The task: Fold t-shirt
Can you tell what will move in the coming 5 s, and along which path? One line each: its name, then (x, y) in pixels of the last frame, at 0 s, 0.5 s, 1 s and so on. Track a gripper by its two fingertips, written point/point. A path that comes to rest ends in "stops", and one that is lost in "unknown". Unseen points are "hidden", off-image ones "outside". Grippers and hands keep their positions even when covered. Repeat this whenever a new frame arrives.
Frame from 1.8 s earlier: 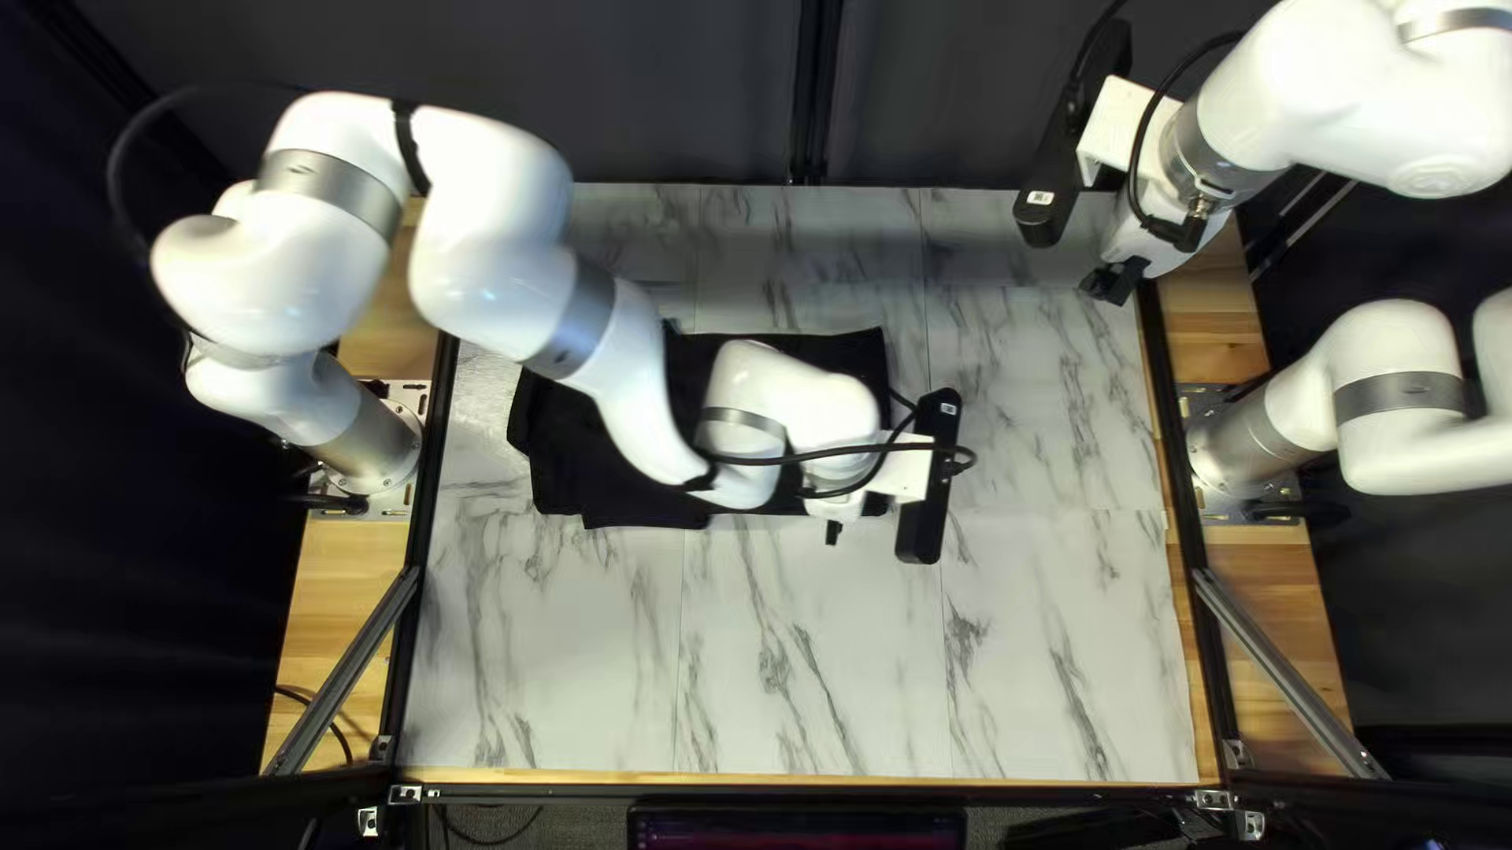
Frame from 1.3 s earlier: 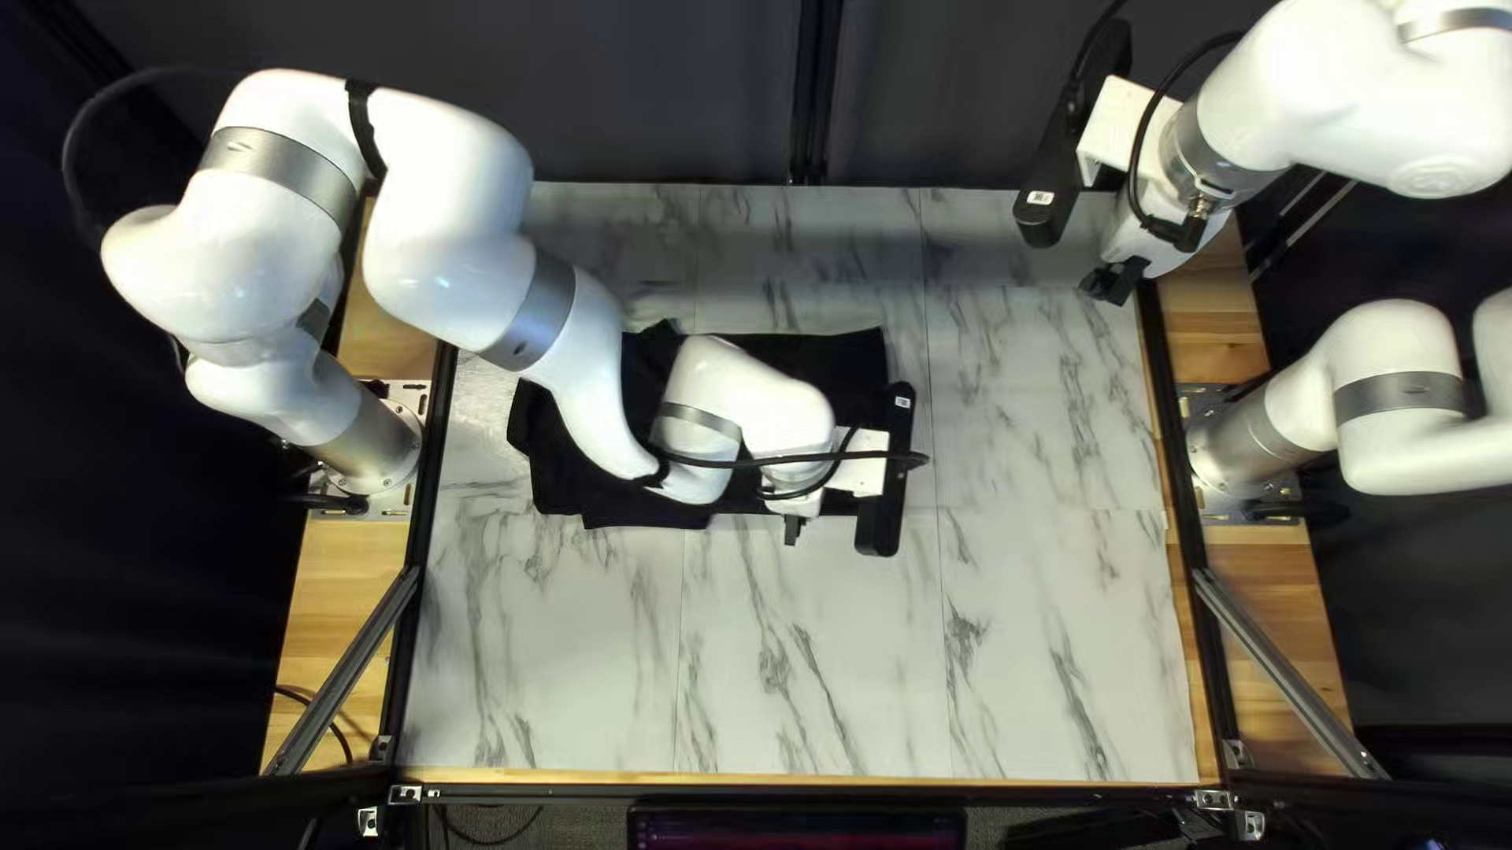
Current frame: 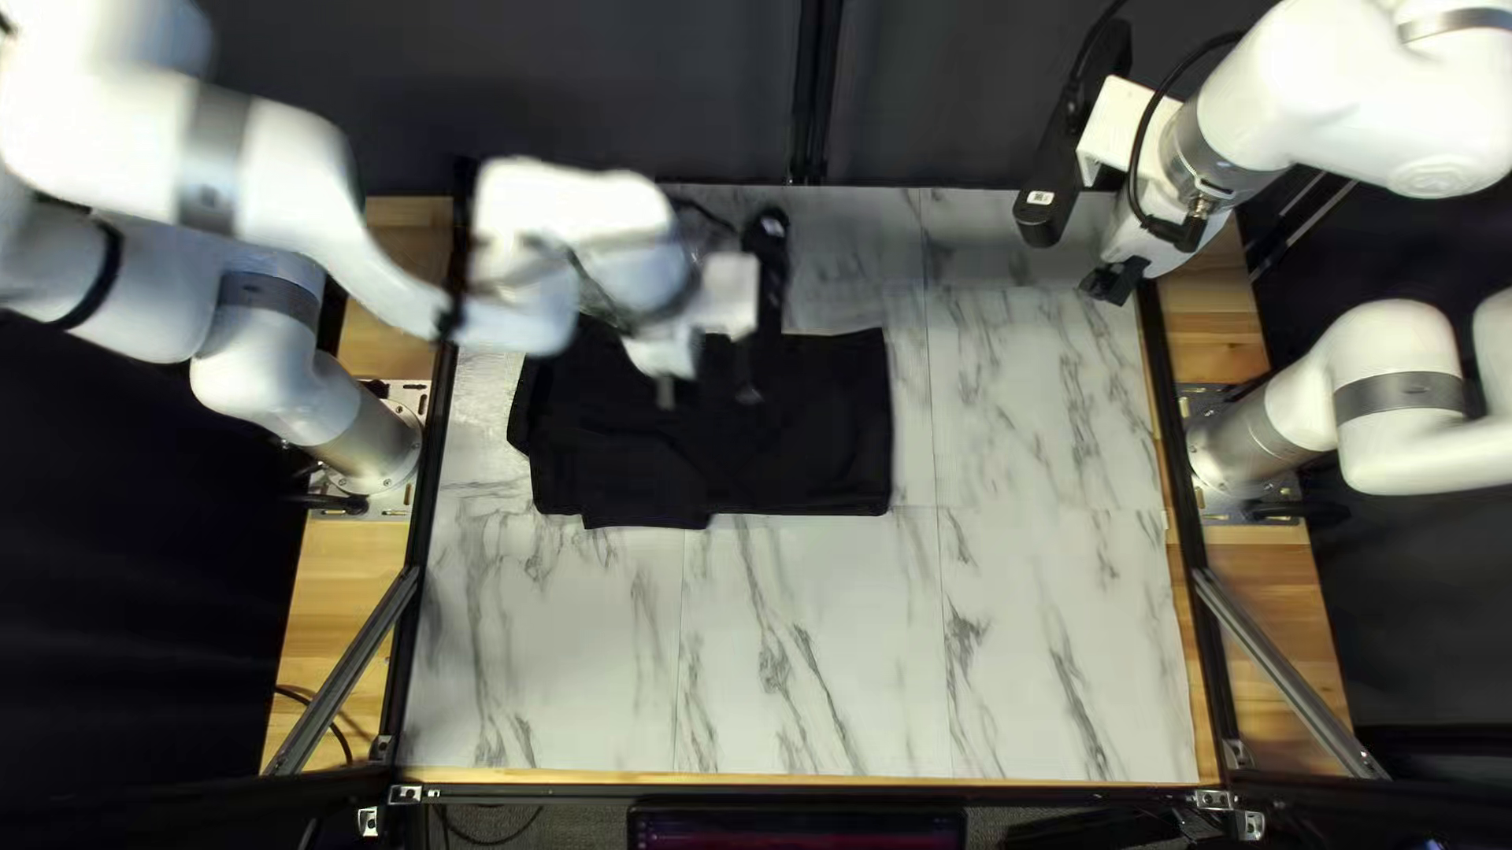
left gripper: (669, 409)/(718, 397) (550, 331)/(600, 342) (546, 333)/(593, 345) (534, 392)/(586, 403) (522, 451)/(580, 461) (513, 508)/(569, 510) (514, 555)/(542, 519) (521, 567)/(531, 519) (535, 535)/(540, 508) (545, 510)/(547, 503) (592, 508)/(594, 501)

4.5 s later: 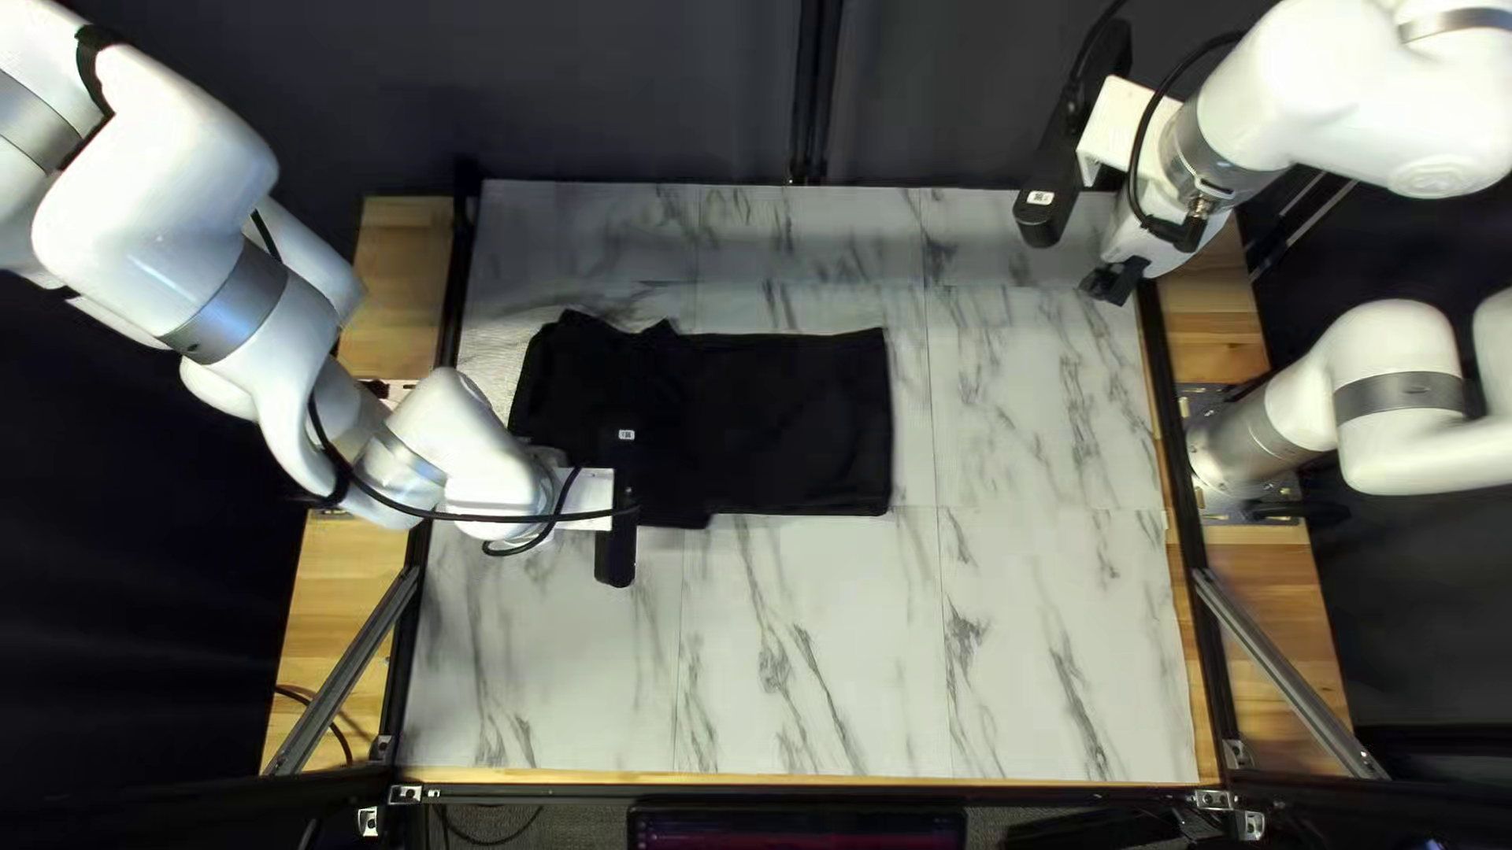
black t-shirt: (699, 423) (708, 423) (724, 422) (735, 416) (734, 416) (733, 416) (732, 416) (732, 416) (736, 416) (742, 416) (758, 416)
left gripper: (543, 510)/(546, 503) (589, 509)/(592, 502) (656, 482)/(659, 474) (696, 480)/(701, 460) (647, 451)/(657, 421) (599, 421)/(613, 382) (573, 399)/(601, 369) (563, 386)/(585, 373) (579, 369)/(586, 367) (599, 361)/(606, 359) (647, 355)/(654, 353)

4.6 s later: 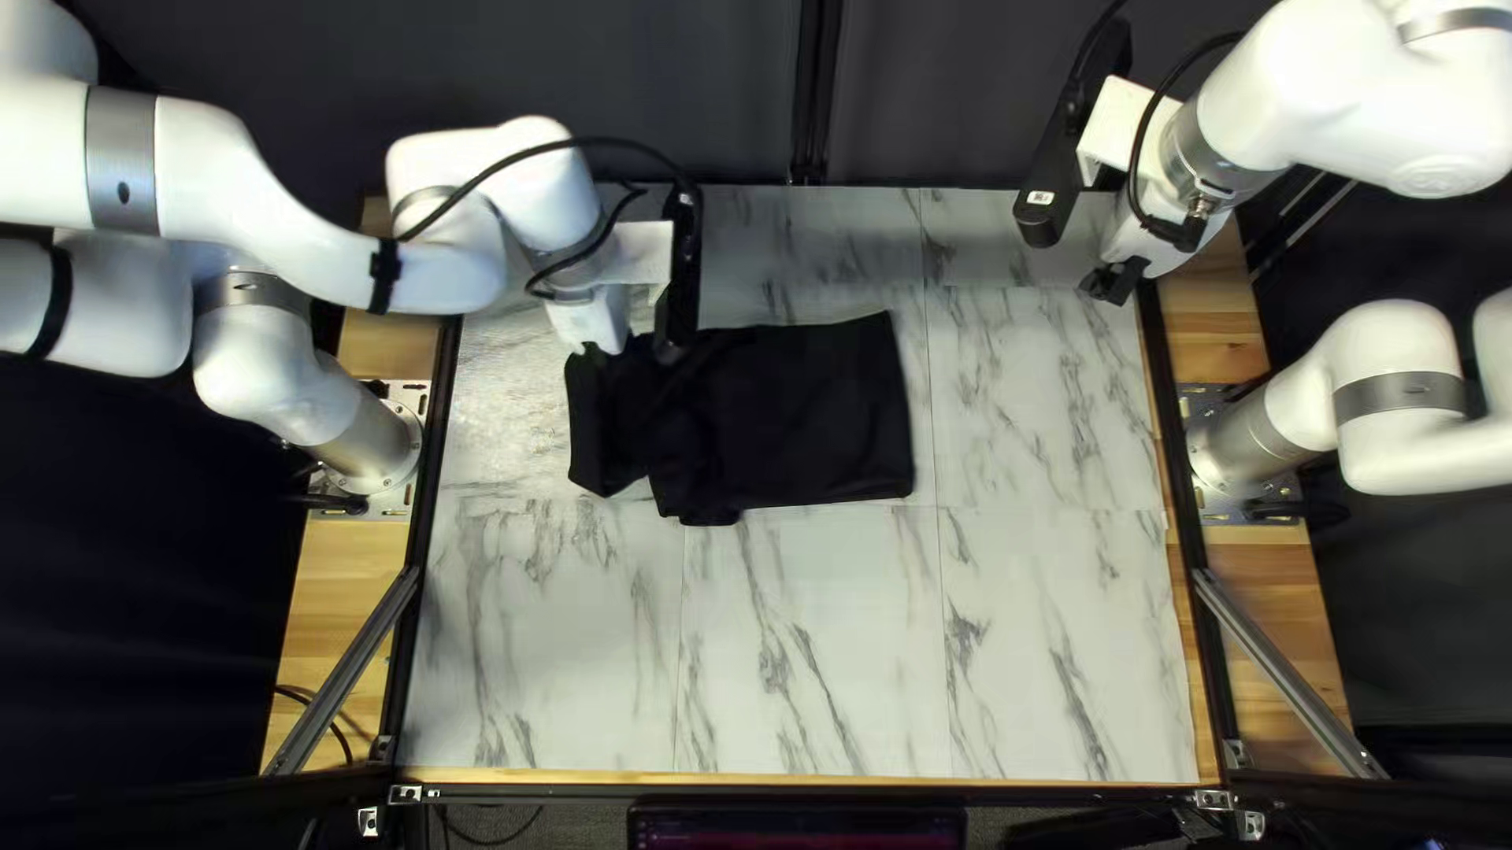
black t-shirt: (744, 416) (763, 417) (782, 418) (787, 419) (788, 419) (789, 420) (789, 420) (792, 420) (803, 420) (814, 421) (817, 423)
left gripper: (605, 359)/(612, 356) (664, 354)/(671, 351) (723, 348)/(730, 346) (717, 393)/(733, 383) (691, 452)/(718, 432) (665, 512)/(702, 482) (692, 493)/(719, 476) (711, 471)/(723, 467) (743, 442)/(751, 440) (769, 419)/(776, 417) (774, 412)/(781, 410)

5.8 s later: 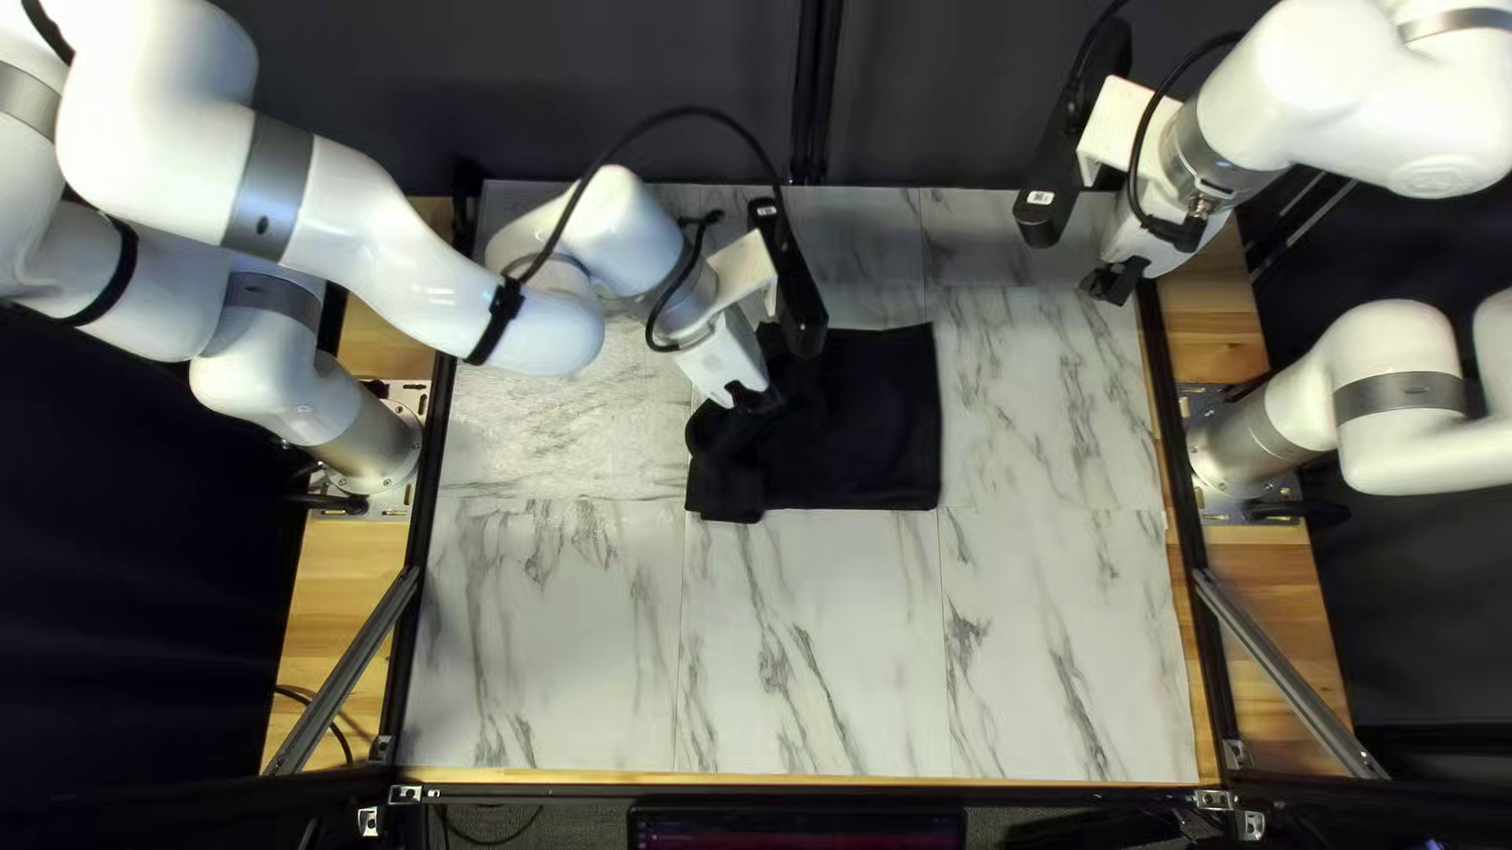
black t-shirt: (820, 423) (831, 425) (837, 426) (842, 428) stops
left gripper: (756, 411)/(763, 406) (781, 397)/(788, 392) (813, 424)/(821, 418) (822, 450)/(843, 441) (817, 461)/(857, 448) (751, 408)/(804, 394) (585, 317)/(644, 306) (496, 278)/(557, 269) (484, 274)/(546, 264) stops
right gripper: (1084, 286)/(1118, 302) (1084, 286)/(1118, 302) (1084, 286)/(1118, 302) (1084, 286)/(1118, 302) (1084, 286)/(1118, 302) (1084, 286)/(1118, 302) (1084, 286)/(1118, 302) (1084, 286)/(1118, 302) (1084, 286)/(1118, 302) (1006, 331)/(1022, 360) (892, 399)/(885, 446)

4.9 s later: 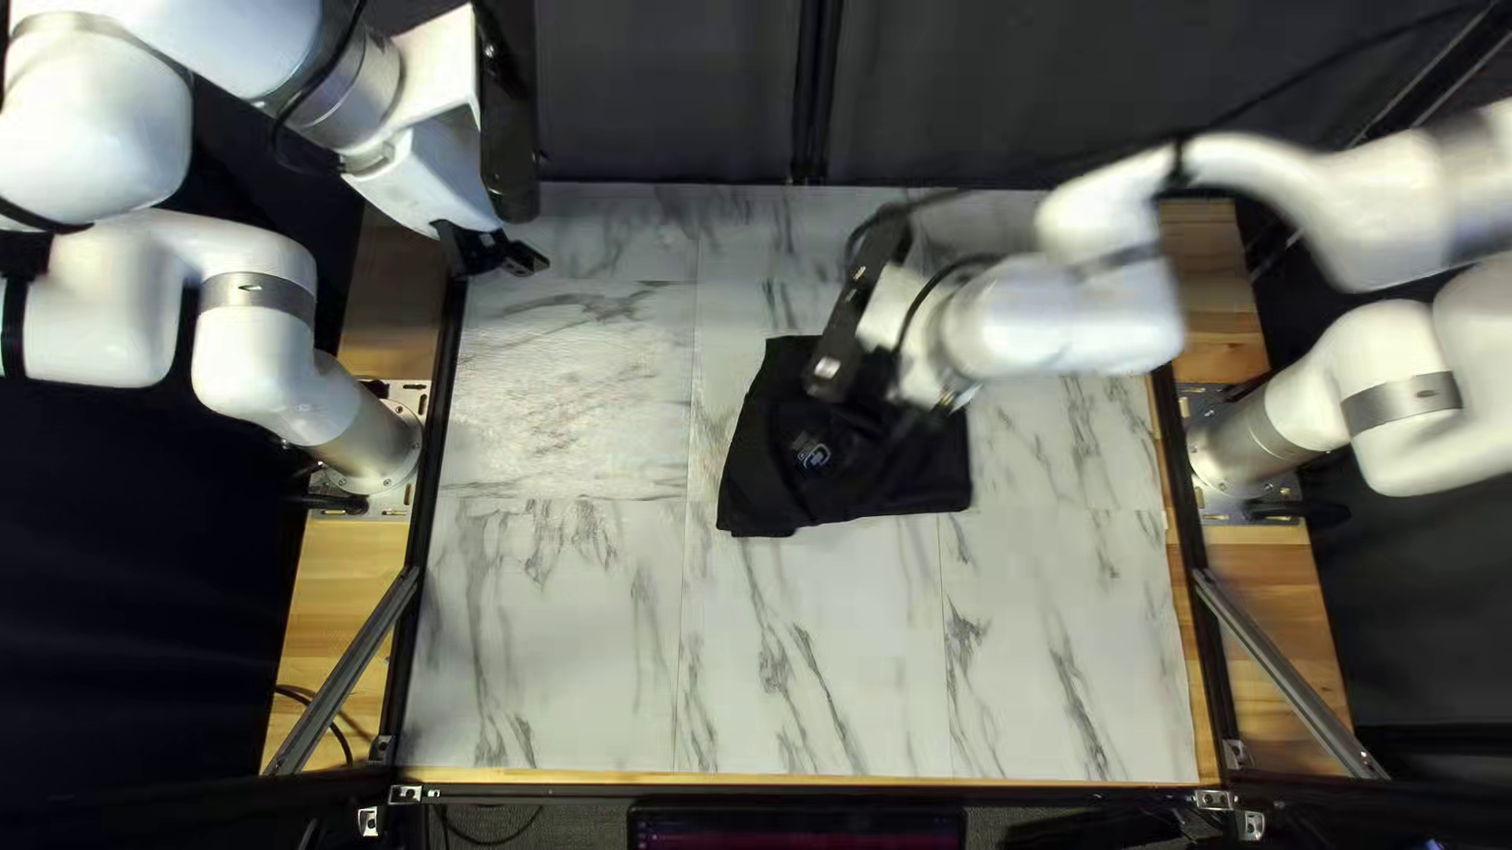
right gripper: (895, 394)/(888, 441) (876, 419)/(867, 466) (864, 425)/(857, 464) (859, 433)/(856, 444) (863, 406)/(861, 414) (872, 354)/(869, 371) (874, 358)/(871, 404) (847, 449)/(851, 501) (833, 512)/(845, 561) (827, 500)/(841, 548) (821, 488)/(837, 536)

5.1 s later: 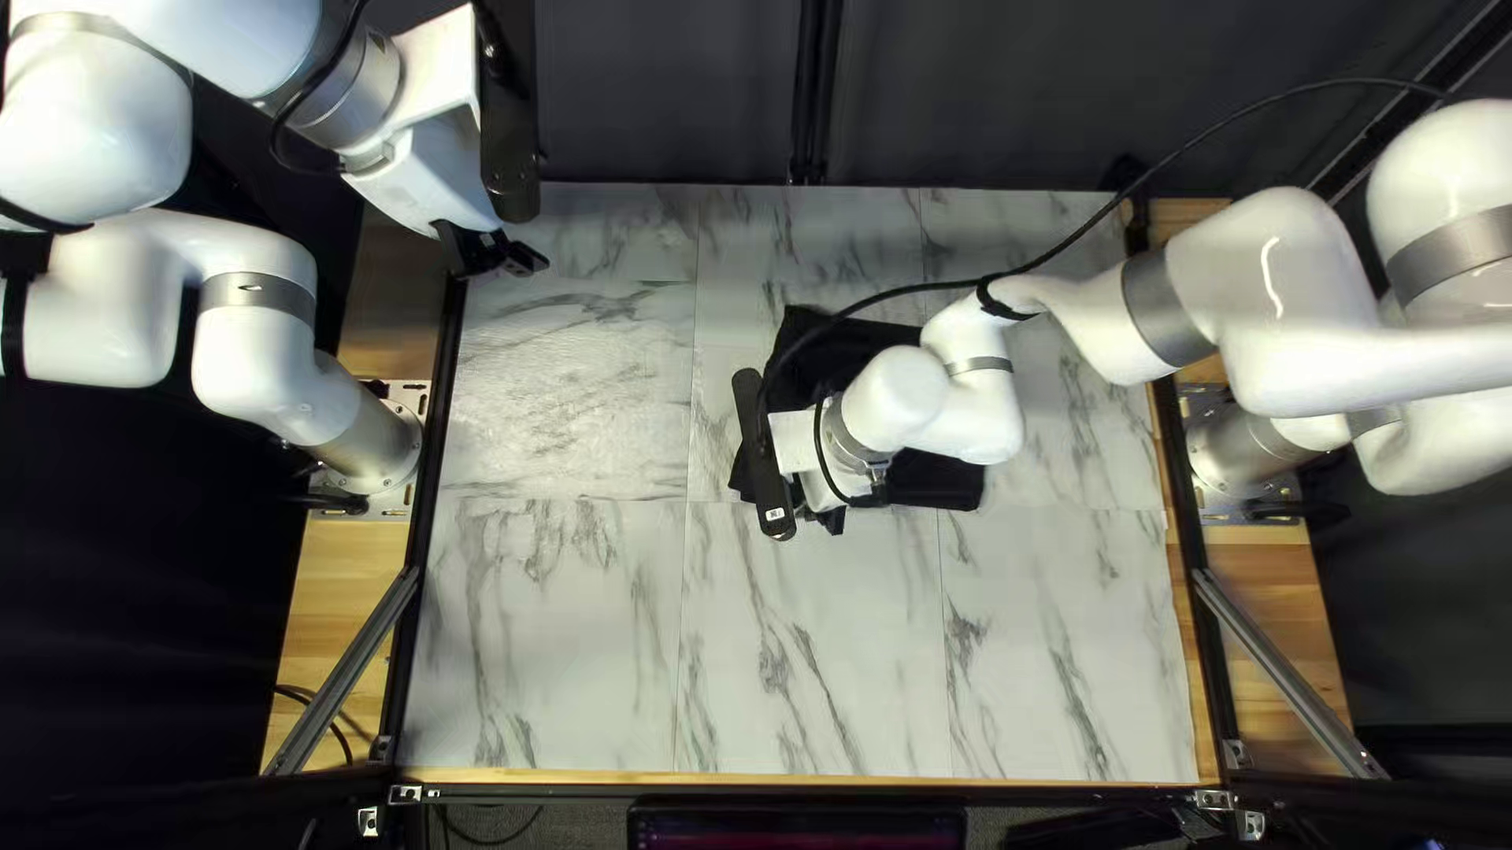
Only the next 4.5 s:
black t-shirt: (867, 413) (869, 413) (868, 413) (867, 413) (867, 413) (867, 413) (871, 412) (880, 411) (889, 409) (898, 409)
right gripper: (820, 486)/(836, 534) (828, 498)/(832, 514) (834, 491)/(840, 516) (828, 488)/(838, 528) (819, 496)/(830, 541) (814, 505)/(822, 540) (825, 499)/(828, 515) (849, 466)/(856, 497) (873, 433)/(884, 480) (919, 479)/(936, 528)

